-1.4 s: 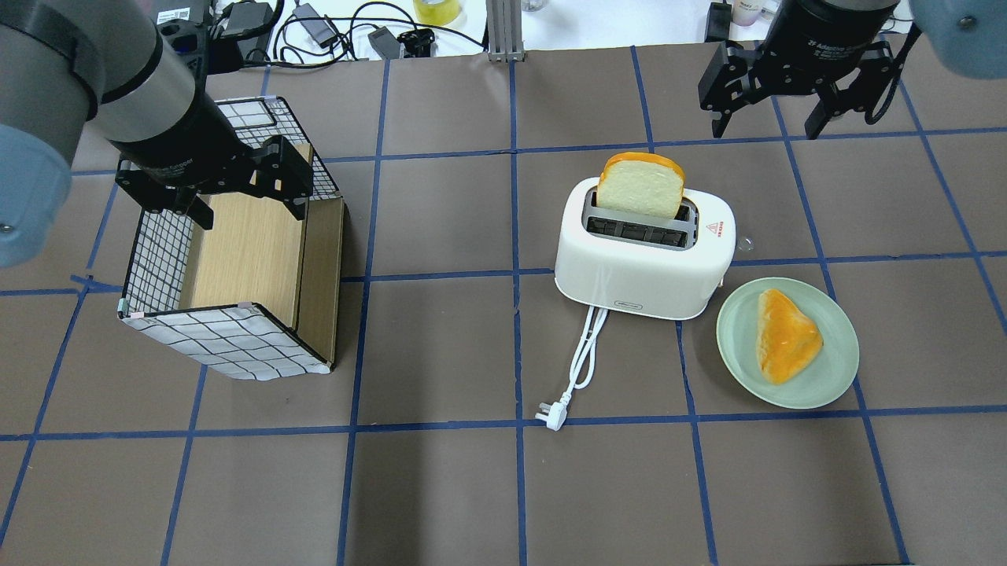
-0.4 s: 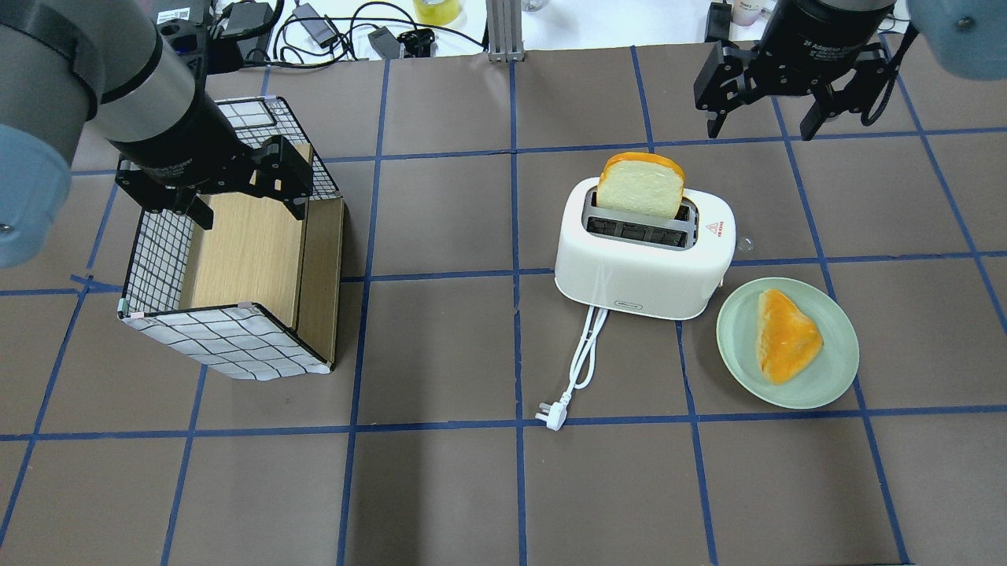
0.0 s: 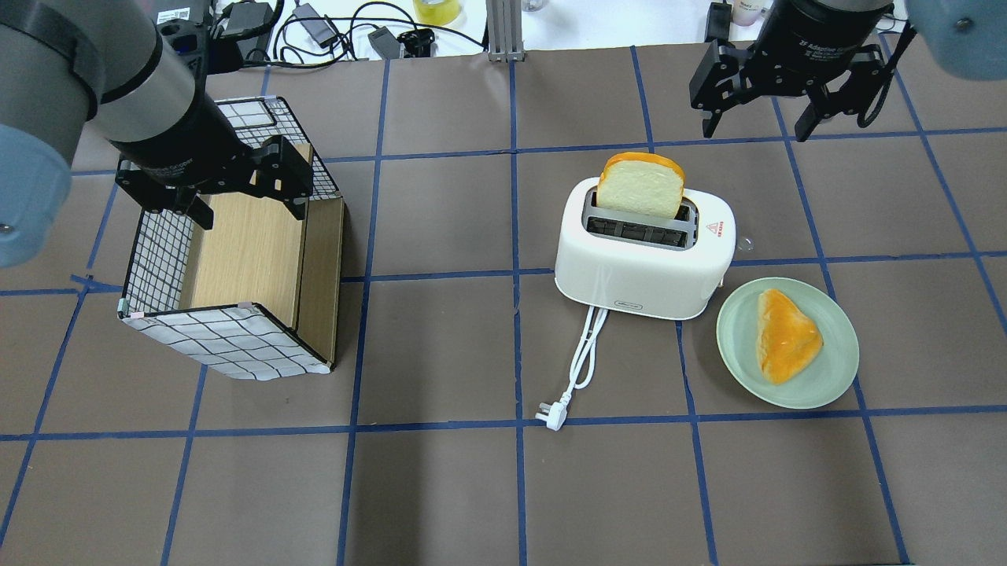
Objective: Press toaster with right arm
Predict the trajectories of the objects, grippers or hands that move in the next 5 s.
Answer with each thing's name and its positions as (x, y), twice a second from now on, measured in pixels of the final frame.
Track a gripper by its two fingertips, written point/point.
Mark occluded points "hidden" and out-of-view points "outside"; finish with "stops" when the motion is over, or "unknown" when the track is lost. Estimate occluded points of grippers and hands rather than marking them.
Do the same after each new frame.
robot's right gripper: (710, 130)/(795, 135) (713, 131)/(799, 134) (754, 125)/(833, 121) (797, 129)/(845, 129) (790, 160)/(794, 160) (773, 188)/(773, 188) (770, 194)/(770, 194) (762, 209)/(762, 209) (750, 231)/(751, 231) (742, 248)/(743, 248) (741, 255)/(741, 255)

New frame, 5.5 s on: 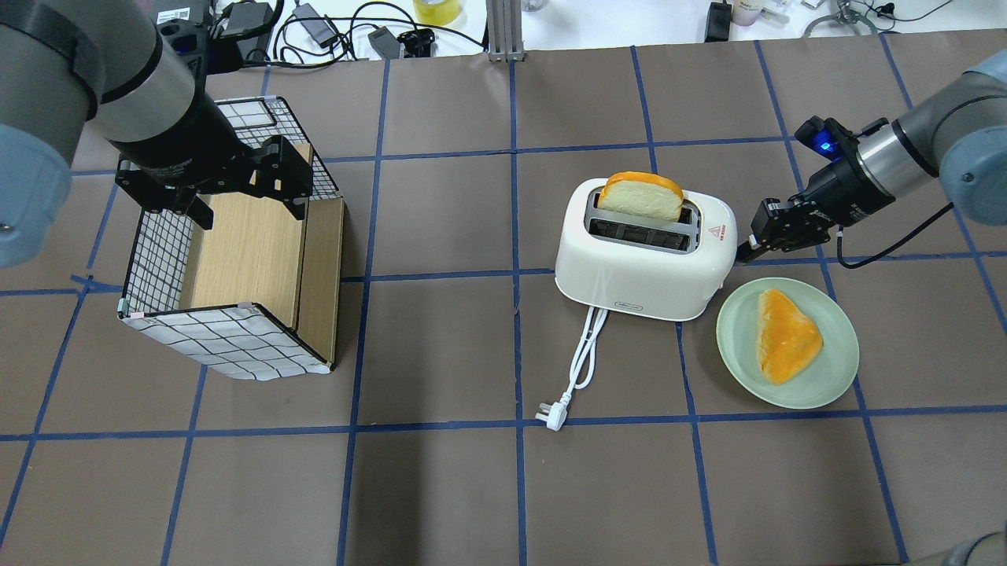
robot's right gripper: (741, 254)/(741, 254) (738, 265)/(739, 265) (738, 270)/(738, 271) (767, 243)/(767, 243) (819, 187)/(820, 187) (864, 151)/(877, 154) (827, 121)/(897, 132) (753, 106)/(840, 120) (692, 110)/(777, 123) (682, 116)/(765, 121) (696, 119)/(780, 119)

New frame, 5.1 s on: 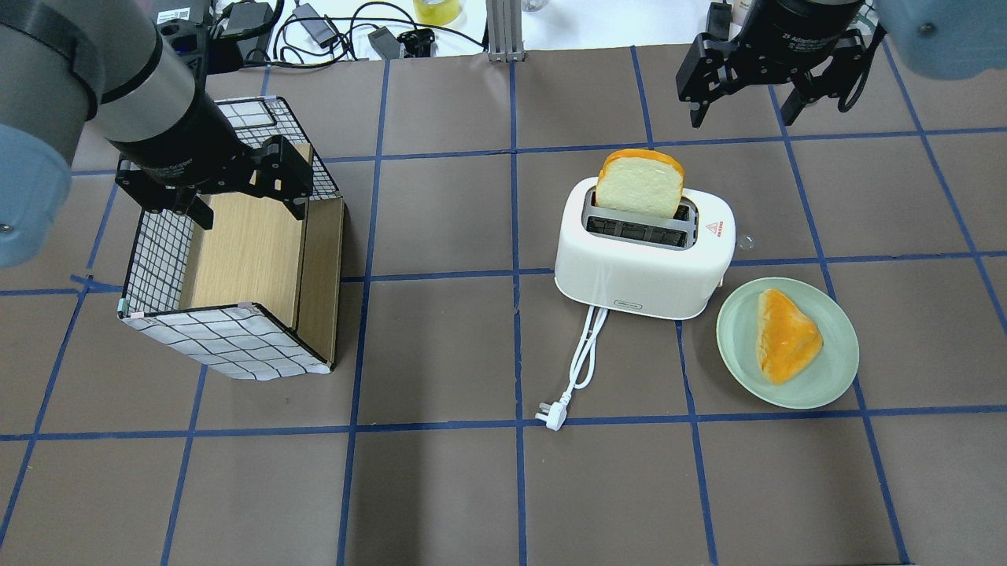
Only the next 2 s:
robot's right gripper: (698, 120)/(782, 119) (703, 121)/(787, 119) (707, 131)/(791, 129) (711, 139)/(793, 138) (708, 138)/(792, 138)

